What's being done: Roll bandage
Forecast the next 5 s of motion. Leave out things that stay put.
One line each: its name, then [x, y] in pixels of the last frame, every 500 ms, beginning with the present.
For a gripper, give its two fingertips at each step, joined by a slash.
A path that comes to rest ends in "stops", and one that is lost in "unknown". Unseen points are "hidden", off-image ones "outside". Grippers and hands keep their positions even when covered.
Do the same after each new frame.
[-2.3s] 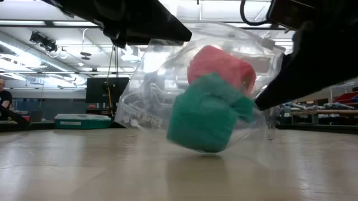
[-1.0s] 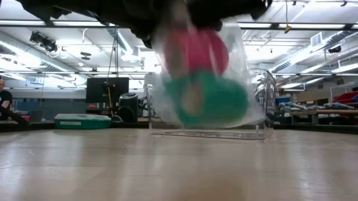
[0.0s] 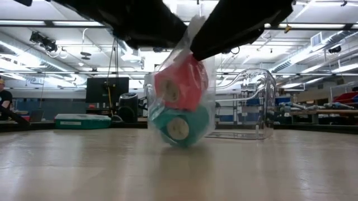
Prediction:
clear zip bag: [181, 89] [176, 89] [176, 88] [174, 88] [170, 90] [166, 92] [112, 121] stops
pink bandage roll: [181, 85] [176, 86] [174, 86] [171, 86] [167, 88] [162, 89] [107, 122] stops
green bandage roll: [182, 125] [176, 124] [177, 125] [176, 125] [175, 125] [173, 124] [142, 122] stops
robot's left gripper: [192, 44]/[198, 39] [179, 39]/[189, 40] [172, 5]/[182, 4] [162, 12]/outside [166, 40]/[178, 28] [167, 17]/[178, 2] [148, 44]/[154, 32] [110, 26]/[112, 17] [38, 85]/[39, 79] outside [23, 117]/[31, 107]
robot's right gripper: [194, 53]/[197, 59] [186, 56]/[190, 62] [183, 61]/[188, 66] [179, 63]/[184, 68] [176, 62]/[182, 67] [180, 67]/[186, 71] [180, 66]/[185, 70] [168, 77]/[170, 78] [157, 64]/[159, 68] [154, 63]/[155, 66] [151, 58]/[151, 62]

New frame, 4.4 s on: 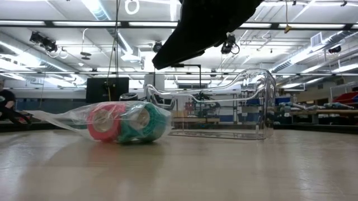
clear zip bag: [112, 121] [112, 121] [113, 121] [124, 121] [126, 121] [126, 121] [128, 122] [134, 115] [141, 98] [151, 87] [167, 85]
pink bandage roll: [107, 122] [107, 122] [107, 122] [114, 122] [117, 122] [118, 122] [120, 122] [128, 115] [141, 95] [154, 84] [166, 85]
green bandage roll: [142, 122] [142, 122] [142, 122] [146, 122] [148, 122] [148, 122] [149, 123] [150, 123] [149, 120] [153, 120] [164, 124]
robot's left gripper: outside [18, 118]/[26, 109] [32, 115]/[42, 104] [42, 130]/[57, 119] [62, 115]/[74, 105] [68, 119]/[82, 111] [65, 133]/[75, 125] [77, 117]/[78, 115] [95, 76]/[95, 75] [129, 29]/[129, 28] [134, 34]/[134, 33]
robot's right gripper: [156, 65]/[157, 68] [151, 58]/[151, 62] [149, 56]/[150, 60] [150, 54]/[150, 58] [152, 55]/[152, 59] [156, 60]/[156, 64] [158, 61]/[158, 65] [158, 63]/[158, 66] [159, 65]/[158, 67] [157, 31]/[156, 36] [149, 7]/[149, 13]

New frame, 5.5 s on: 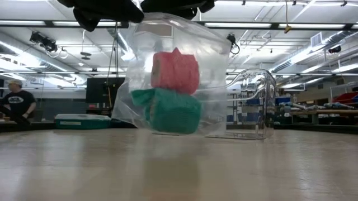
clear zip bag: [174, 76] [181, 70] [154, 84] [141, 87] [143, 87] [143, 84] [175, 79] [184, 76] [205, 57] [204, 69] [219, 103]
pink bandage roll: [175, 72] [178, 64] [155, 82] [149, 93] [152, 94] [152, 89] [189, 81] [194, 77] [209, 56] [207, 66] [226, 103]
green bandage roll: [173, 111] [172, 103] [130, 110] [116, 112] [119, 113] [119, 111] [168, 112] [168, 103] [186, 78] [186, 80] [207, 116]
robot's left gripper: [143, 19]/[143, 19] [147, 13]/[147, 13] [144, 20]/[144, 19] [141, 27]/[141, 27] [140, 28]/[140, 27] [142, 24]/[142, 23] [149, 30]/[149, 29] [169, 20]/[169, 19] [193, 24]/[193, 24] [194, 48]/[195, 48] [202, 79]/[203, 79]
robot's right gripper: [143, 10]/[142, 17] [141, 11]/[141, 12] [162, 44]/[162, 44] [192, 75]/[192, 75] [205, 83]/[205, 83] [199, 75]/[196, 77] [201, 7]/[197, 13] [246, 27]/[240, 29] [258, 10]/[255, 13] [252, 10]/[252, 13] [250, 14]/[250, 17]

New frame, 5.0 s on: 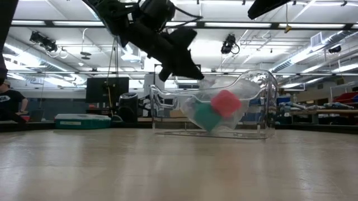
clear zip bag: [219, 103] [225, 79] [219, 99] [222, 112] [224, 113] [225, 113] [225, 113] [225, 113] [225, 113] [223, 114] [222, 115]
pink bandage roll: [226, 103] [229, 80] [230, 98] [235, 108] [230, 109] [234, 111] [234, 111] [234, 111] [234, 111] [232, 112] [230, 114]
green bandage roll: [207, 116] [211, 99] [210, 117] [211, 118] [204, 120] [208, 119] [208, 119] [208, 119] [208, 119] [205, 119] [203, 119]
robot's left gripper: [202, 79]/[203, 79] [203, 46]/[203, 46] [200, 65]/[200, 64] [205, 106]/[205, 106] [208, 110]/[209, 110] [212, 94]/[215, 95] [234, 54]/[237, 54] [215, 60]/[214, 60] [157, 50]/[157, 49] [147, 48]/[146, 48] [150, 41]/[150, 39]
robot's right gripper: [250, 14]/[250, 17] [256, 22]/[257, 23] [256, 22]/[257, 23] [256, 22]/[256, 23] [255, 22]/[256, 23] [256, 24]/[257, 25] [265, 38]/[266, 37] [282, 16]/[278, 19] [226, 52]/[226, 53] [215, 106]/[214, 103] [209, 80]/[209, 80]

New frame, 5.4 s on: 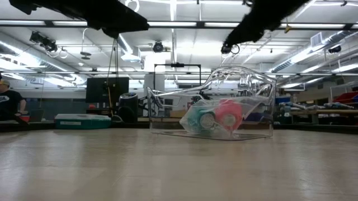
robot's left gripper: [149, 27]/[148, 23] [117, 43]/[111, 38] [103, 68]/[99, 64] [102, 69]/[98, 65] [101, 64]/[97, 60] [96, 53]/[91, 48] [84, 1]/outside outside [78, 14]/[73, 8] stops
robot's right gripper: [228, 39]/[225, 44] [280, 49]/[272, 56] [286, 61]/[279, 70] [285, 68]/[278, 76] [309, 120]/[301, 123] [303, 101]/[295, 106] [299, 80]/[291, 88] [299, 28]/[290, 41] stops

